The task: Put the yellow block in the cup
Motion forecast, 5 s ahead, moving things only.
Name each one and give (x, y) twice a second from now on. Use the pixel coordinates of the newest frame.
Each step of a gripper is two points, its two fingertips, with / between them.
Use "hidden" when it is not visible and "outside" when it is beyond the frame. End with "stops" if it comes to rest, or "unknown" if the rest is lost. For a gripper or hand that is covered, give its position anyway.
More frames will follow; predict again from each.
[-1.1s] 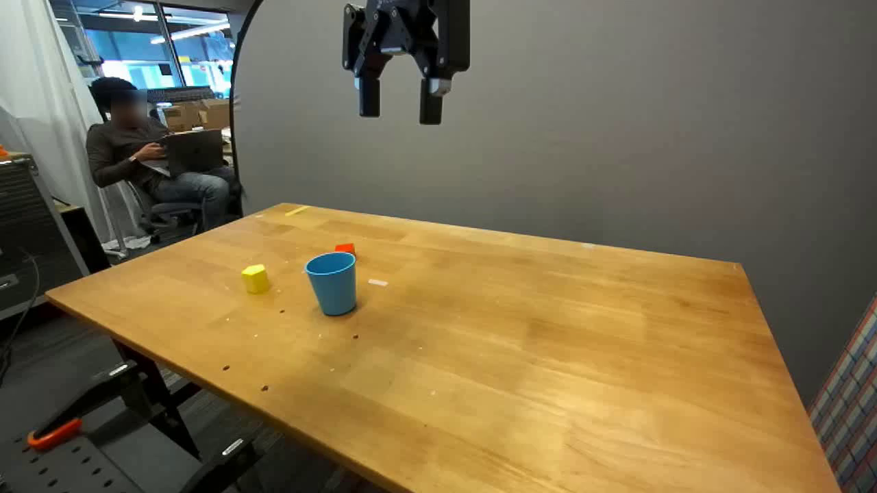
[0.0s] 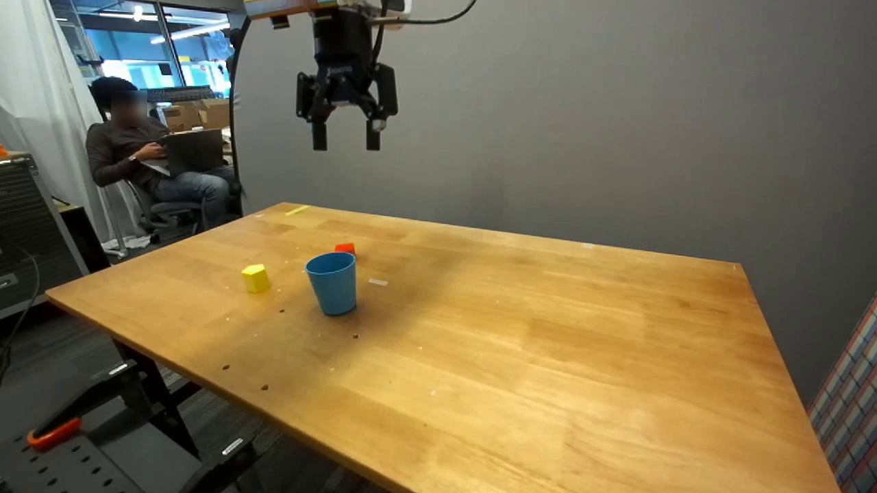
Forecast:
yellow block: (255, 279) (255, 279) (255, 279) (255, 279) (255, 279) (255, 279) (255, 279) (255, 279) (254, 280) (249, 283) (266, 251)
gripper: (373, 150)/(324, 151) (344, 224)/(297, 230) (314, 231)/(269, 237) (305, 230)/(255, 231) (277, 259)/(221, 258) (273, 258)/(218, 259) (284, 255)/(236, 259) (275, 275)/(227, 275) (272, 280)/(231, 282) (262, 290)/(240, 292) (262, 266)/(241, 267)

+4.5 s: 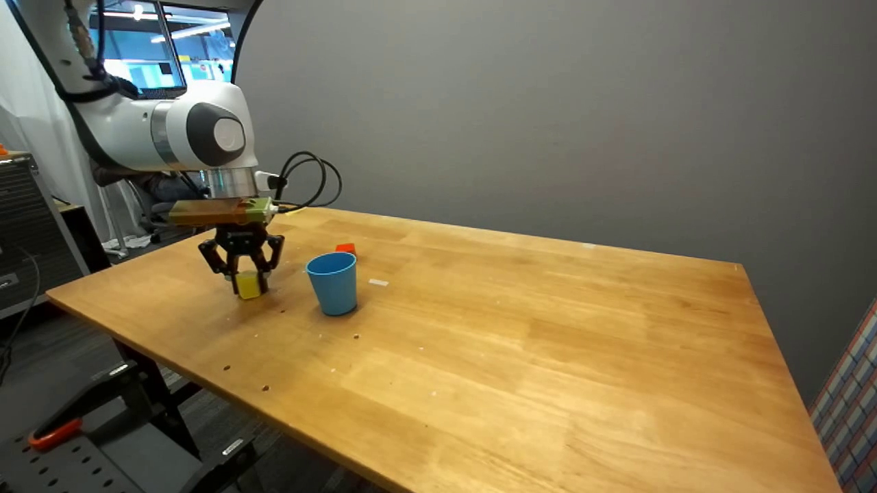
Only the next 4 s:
yellow block: (248, 285) (265, 253) (281, 222) (305, 194) (305, 222) (313, 244) hidden hidden hidden
gripper: (263, 289)/(240, 291) (262, 269)/(240, 270) (289, 228)/(270, 230) (327, 190)/(311, 193) (324, 226)/(311, 226) (327, 239)/(315, 237) (328, 234)/(305, 229) (286, 237)/(256, 226) (234, 242)/(200, 230)

